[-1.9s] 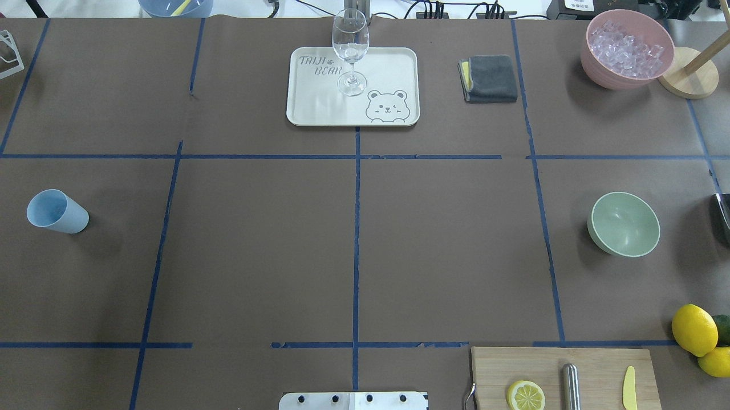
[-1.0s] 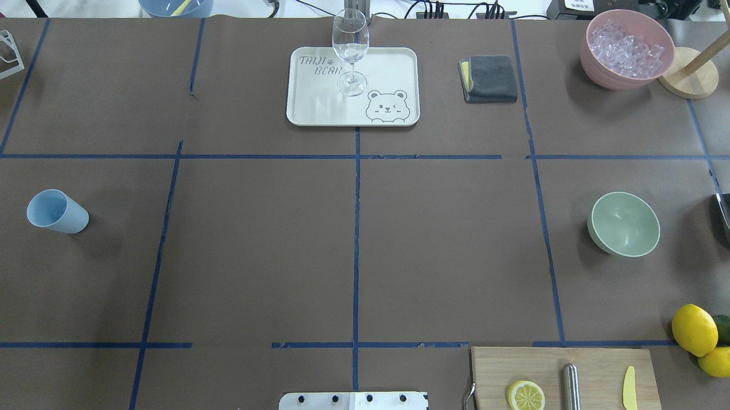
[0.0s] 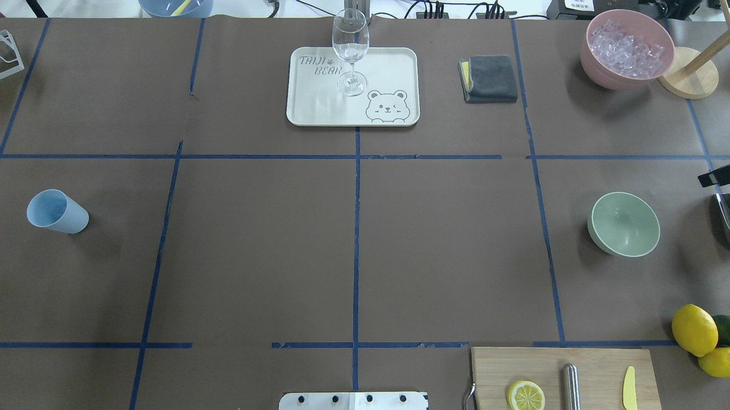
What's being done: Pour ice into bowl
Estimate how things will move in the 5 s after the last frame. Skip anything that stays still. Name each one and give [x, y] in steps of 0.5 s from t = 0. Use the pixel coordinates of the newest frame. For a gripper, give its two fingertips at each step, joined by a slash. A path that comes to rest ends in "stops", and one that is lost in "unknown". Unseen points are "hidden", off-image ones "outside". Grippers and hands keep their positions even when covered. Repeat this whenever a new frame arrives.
green bowl: [624, 224] [624, 224] [624, 224] [613, 220] [584, 212] [456, 190] [333, 198] [254, 211] [255, 215] stops
robot's right gripper: [702, 181]/outside [655, 215]/[686, 202] [637, 226]/[666, 212] [629, 217]/[639, 212] [607, 206]/[609, 205] [482, 192]/[483, 192] [357, 200]/[359, 200] [289, 213]/[291, 213] [277, 216]/[289, 216] [278, 167]/[324, 170] [395, 107]/[437, 106]

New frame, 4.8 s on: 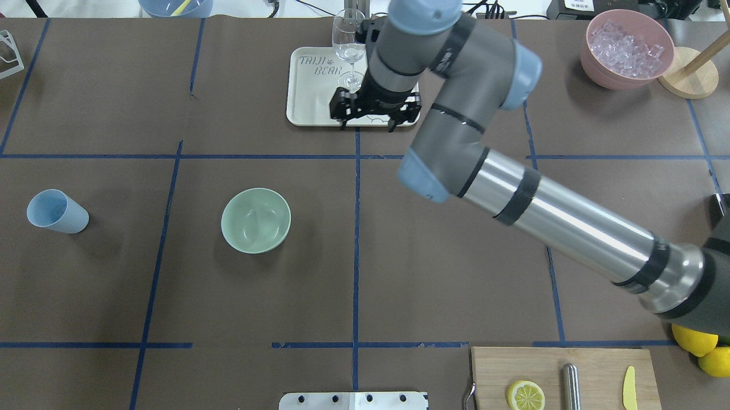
robot's left gripper: outside outside outside outside outside/[31, 178] [8, 218]/[52, 220] [28, 232]/[70, 232] [49, 227]/[90, 230] [45, 221]/[86, 225] [41, 206]/[83, 210] [52, 201]/[91, 205]
robot's right gripper: [344, 126]/[388, 128] [499, 80]/[539, 72] [650, 73]/[686, 54] outside outside outside outside outside stops

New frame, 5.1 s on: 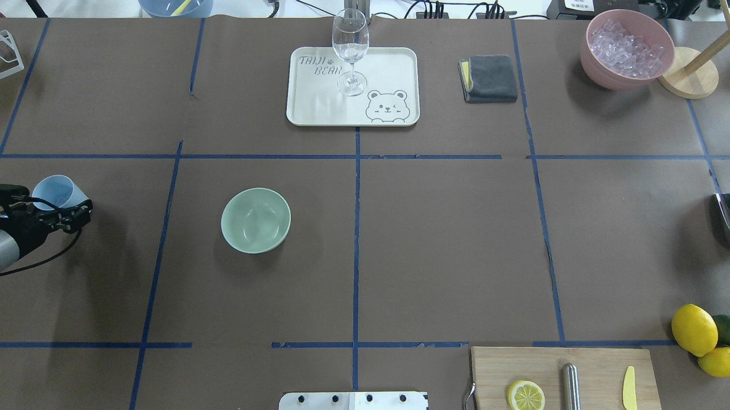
light blue cup: [60, 197] [66, 183] [73, 168] [105, 144] [138, 126] [182, 149] [210, 165] [220, 171] [225, 175] stops
ice cubes: hidden hidden hidden hidden [139, 127] [179, 149] [201, 166] hidden hidden hidden [254, 215]
robot's left gripper: [53, 201]/[91, 204] [59, 196]/[87, 199] [71, 168]/[101, 179] [113, 140]/[142, 158] [129, 113]/[159, 135] [171, 124]/[197, 148] [194, 146]/[214, 170] [205, 148]/[217, 172] [219, 155]/[222, 176] stops

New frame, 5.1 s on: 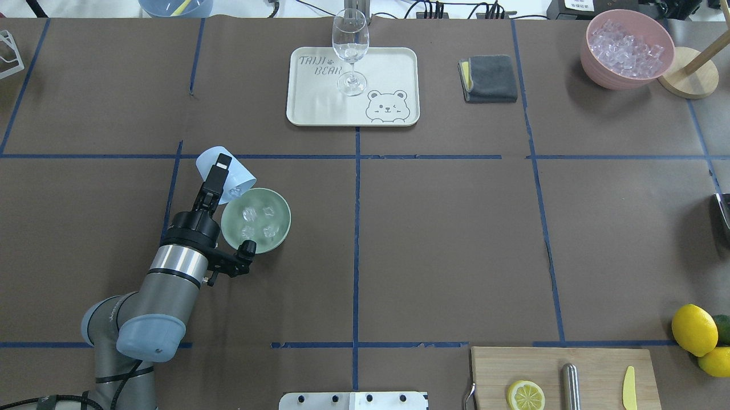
light blue cup: [226, 174] [226, 174] [226, 174] [226, 173] [224, 168] [222, 167] [225, 162] [218, 164] [171, 164] [95, 169] [58, 183]
robot's left gripper: [225, 157]/[217, 174] [226, 157]/[217, 174] [226, 156]/[217, 173] [226, 156]/[217, 173] [218, 147]/[218, 166] [205, 144]/[230, 167] [217, 150]/[252, 165] [220, 155]/[253, 167] [170, 158]/[201, 169] [85, 171]/[115, 175] [51, 188]/[82, 190]

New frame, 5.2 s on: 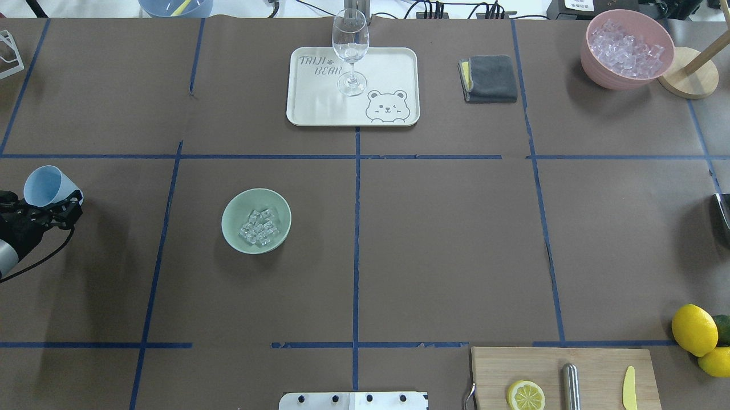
robot's left gripper: [48, 192]/[79, 193] [51, 196]/[82, 198] [43, 199]/[83, 202] [24, 182]/[67, 185] outside/[36, 141] outside outside outside outside outside outside
robot's right gripper: outside outside outside outside outside outside outside outside outside [721, 137]/outside [550, 138]/[592, 130]

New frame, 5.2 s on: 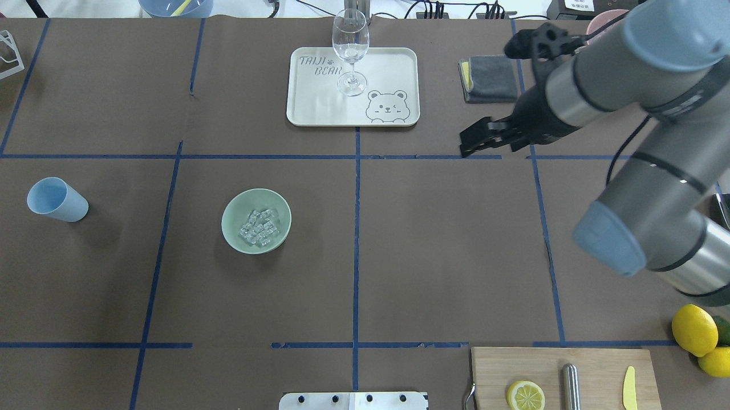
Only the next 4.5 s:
green bowl: [255, 221] [255, 221] [255, 221] [255, 221] [255, 221] [253, 222] [256, 200] [340, 179] [466, 165] [581, 182]
ice cubes: [259, 227] [259, 227] [259, 227] [259, 227] [259, 227] [257, 228] [259, 209] [338, 189] [459, 174] [570, 191]
robot's right gripper: [463, 152]/[508, 147] [330, 164]/[378, 165] [275, 190]/[321, 191] [275, 208]/[317, 208] [279, 217]/[307, 217] [288, 223]/[289, 222] [280, 208]/[282, 208] [360, 163]/[361, 163] [485, 152]/[487, 152] [606, 177]/[607, 177]

